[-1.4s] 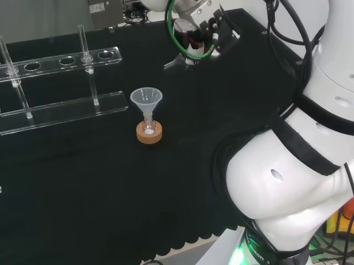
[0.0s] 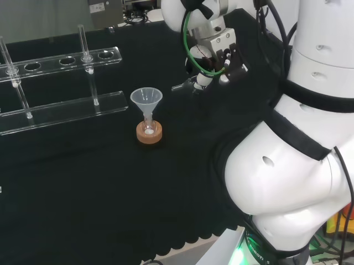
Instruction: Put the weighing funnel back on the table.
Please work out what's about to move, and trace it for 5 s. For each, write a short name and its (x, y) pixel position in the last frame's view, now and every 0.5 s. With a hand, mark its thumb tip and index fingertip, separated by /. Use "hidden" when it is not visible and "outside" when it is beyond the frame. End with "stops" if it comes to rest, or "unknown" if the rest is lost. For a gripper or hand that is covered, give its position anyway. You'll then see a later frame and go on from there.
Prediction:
glass weighing funnel: (188, 84) (186, 92) (183, 99) (179, 104) (175, 107) (173, 110) stops
five-fingered robot hand: (196, 91)/(200, 83) (193, 98)/(198, 90) (190, 105)/(195, 97) (186, 110)/(190, 102) (182, 113)/(186, 105) (180, 116)/(184, 108) (179, 117)/(183, 108) (177, 117)/(181, 108) (177, 117)/(179, 106) (179, 114)/(178, 101) (183, 101)/(180, 85)

